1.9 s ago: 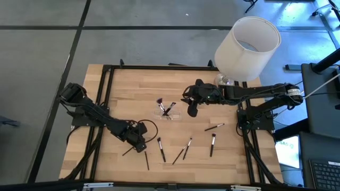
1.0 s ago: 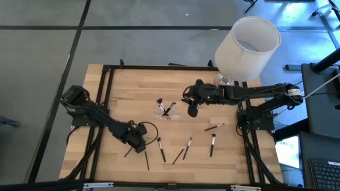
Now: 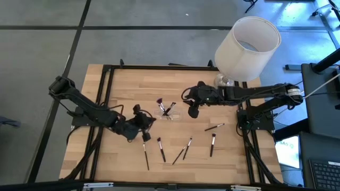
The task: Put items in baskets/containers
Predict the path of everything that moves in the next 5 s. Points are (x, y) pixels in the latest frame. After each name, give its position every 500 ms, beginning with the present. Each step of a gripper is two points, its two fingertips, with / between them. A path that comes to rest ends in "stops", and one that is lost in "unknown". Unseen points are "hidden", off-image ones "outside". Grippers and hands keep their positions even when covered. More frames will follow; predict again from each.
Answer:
slim black makeup brush: (149, 127) (164, 124) (170, 114) (176, 104) (172, 105) (170, 109) stops
robot's left gripper: (157, 119)/(157, 119) (167, 119)/(167, 119) (175, 118)/(175, 118) (177, 98)/(177, 98) (175, 97)/(175, 97) (172, 97)/(172, 99) (171, 102)/(172, 105) stops
robot's right gripper: (184, 101)/(185, 97) (199, 98)/(202, 95) (199, 101)/(202, 97) (200, 100)/(202, 96) (199, 102)/(201, 98) (196, 101)/(199, 97) (204, 113)/(206, 110) (220, 125)/(221, 122) (223, 126)/(224, 122) (223, 126)/(224, 122) (217, 124)/(219, 120)

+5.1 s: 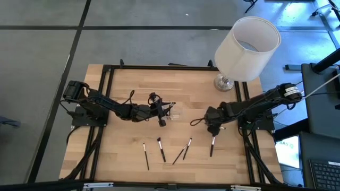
small black makeup brush: (215, 126) (215, 126) (215, 126) (215, 126) (215, 126) (204, 122) (190, 111) (186, 117) (183, 116) (183, 112) (181, 112)
robot's left gripper: (171, 103)/(172, 106) (171, 103)/(172, 105) (173, 102)/(174, 104) (174, 103)/(175, 105) (174, 103)/(175, 105) (171, 98)/(172, 100) (156, 89)/(157, 91) stops
robot's right gripper: (213, 122)/(215, 118) (215, 129)/(217, 125) (221, 136)/(223, 132) (225, 130)/(226, 126) (225, 131)/(227, 128) (218, 131)/(218, 131) (199, 120)/(199, 120) (191, 130)/(191, 130) (190, 122)/(191, 122) (191, 117)/(191, 116) (185, 111)/(186, 110)

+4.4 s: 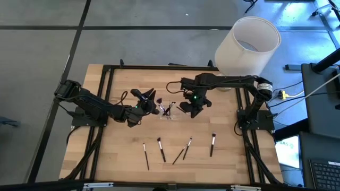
small black makeup brush: (184, 112) (181, 112) (178, 112) stops
thick-handled makeup brush: (212, 145) (212, 145) (212, 145) (211, 144) (207, 140) (203, 137) (188, 105) (180, 105) (177, 107) (175, 109) (175, 109)
robot's left gripper: (154, 89)/(155, 90) (154, 90)/(155, 91) (153, 92)/(155, 94) (156, 95)/(158, 97) (156, 94)/(157, 96) (157, 93)/(158, 95) (157, 92)/(158, 94) (159, 93)/(161, 95) (159, 94)/(161, 96) (161, 97)/(162, 99) (157, 97)/(159, 99)
robot's right gripper: (192, 118)/(192, 118) (183, 112)/(184, 111) (202, 120)/(204, 119) (213, 136)/(220, 133) (212, 137)/(216, 135) (199, 127)/(199, 127) (188, 99)/(189, 98) (180, 99)/(181, 98) (177, 107)/(180, 104) (177, 107)/(181, 103) (183, 100)/(185, 97)

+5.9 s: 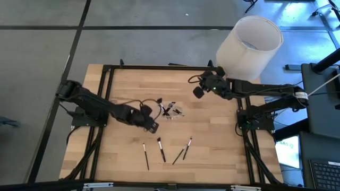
long thin makeup brush: (146, 157) (146, 157) (146, 157) (146, 157) (145, 157) (144, 158) (144, 158) (144, 158) (144, 158) (145, 158) (143, 150)
robot's left gripper: (152, 121)/(154, 123) (146, 139)/(150, 140) (148, 148)/(152, 148) (150, 146)/(152, 146) (147, 146)/(150, 145) (142, 145)/(145, 145) (139, 142)/(141, 143) (135, 151)/(137, 151) (137, 153)/(142, 152) (143, 159)/(145, 159) (142, 153)/(142, 153)
robot's right gripper: (198, 77)/(200, 75) (194, 76)/(196, 74) (193, 74)/(195, 72) (193, 73)/(195, 71) (193, 72)/(195, 70) (191, 71)/(193, 69) (187, 74)/(189, 72) (186, 77)/(187, 75) stops

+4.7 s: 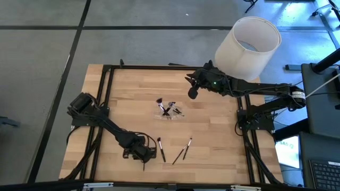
long thin makeup brush: (145, 158) (141, 145) (141, 145) (141, 144) (141, 144) (141, 143) (142, 141) (147, 133) (153, 129) (152, 134) (155, 136)
robot's left gripper: (142, 158)/(143, 158) (140, 147)/(140, 147) (139, 146)/(140, 146) (139, 144)/(141, 144) (139, 143)/(140, 143) (140, 143)/(140, 143) (142, 139)/(142, 139) (148, 129)/(149, 129) (153, 130)/(153, 131) (152, 135)/(153, 135) (155, 137)/(155, 137)

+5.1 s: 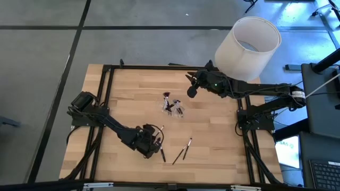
long thin makeup brush: (156, 136) (156, 136) (156, 136) (160, 123) (165, 103) (164, 92) (156, 91) (155, 92) (159, 96) (160, 100) (160, 100)
robot's left gripper: (155, 137)/(156, 137) (155, 137)/(156, 137) (156, 138)/(156, 138) (161, 128)/(162, 128) (164, 99)/(164, 99) (163, 93)/(164, 93) (155, 94)/(155, 94) (155, 93)/(156, 93) (160, 97)/(160, 97) (163, 98)/(165, 99) (164, 133)/(166, 134)

